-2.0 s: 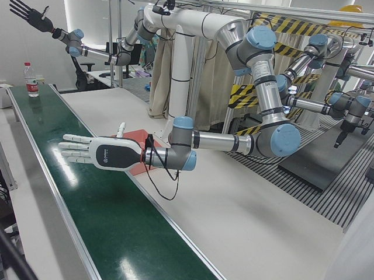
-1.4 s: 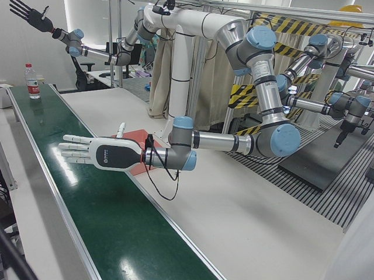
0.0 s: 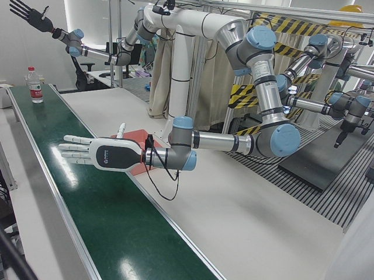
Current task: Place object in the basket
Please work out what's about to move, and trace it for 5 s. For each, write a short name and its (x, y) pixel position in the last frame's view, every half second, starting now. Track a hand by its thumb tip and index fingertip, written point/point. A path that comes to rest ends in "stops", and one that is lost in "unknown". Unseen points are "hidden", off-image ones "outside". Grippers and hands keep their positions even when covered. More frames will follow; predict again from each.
clear plastic bottle with red cap: (34, 86) (35, 87) (36, 88) (37, 89) (39, 91) (40, 93) (41, 95) (42, 96) (44, 98) (46, 100) (47, 102)

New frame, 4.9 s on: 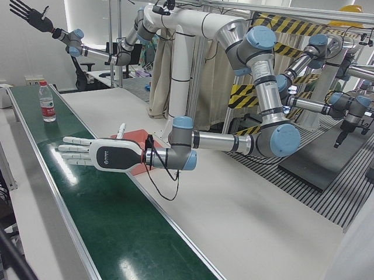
clear plastic bottle with red cap: (47, 102) (48, 103) (49, 104) (50, 107) (52, 110) (54, 112) (56, 116) (57, 117) (59, 120) (61, 122) (63, 125)
right robot hand: (124, 124)/(63, 139) (124, 124)/(63, 139) (124, 124)/(63, 139) (124, 123)/(63, 139) (124, 123)/(63, 139) (124, 123)/(63, 139) (124, 124)/(63, 139) (124, 124)/(63, 140) (122, 121)/(63, 138) (121, 118)/(63, 135) (119, 114)/(63, 132)

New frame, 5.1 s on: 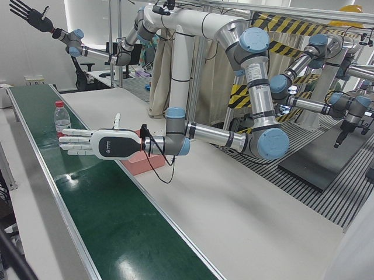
clear plastic bottle with red cap: (63, 125) (65, 129) (68, 132) (70, 136) (72, 139) (74, 141) (76, 143) (79, 142) (92, 130) (107, 116) (118, 110)
right robot hand: (119, 114)/(63, 131) (113, 120)/(57, 138) (109, 124)/(53, 142) (106, 123)/(50, 140) (103, 121)/(48, 138) (99, 119)/(46, 136) (94, 118)/(45, 133) (85, 125)/(58, 129) (97, 115)/(75, 117) (113, 103)/(93, 103) (125, 95)/(105, 98)

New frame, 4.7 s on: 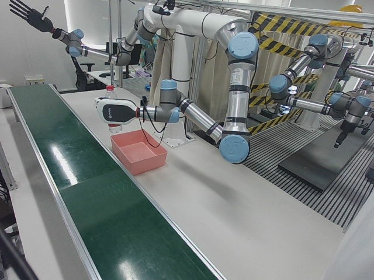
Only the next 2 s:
clear plastic bottle with red cap: (113, 110) (121, 110) (130, 109) (135, 120) (137, 141)
right robot hand: (119, 98)/(99, 98) (129, 94)/(108, 98) (139, 89)/(116, 97) (143, 86)/(118, 97) (142, 84)/(116, 97)

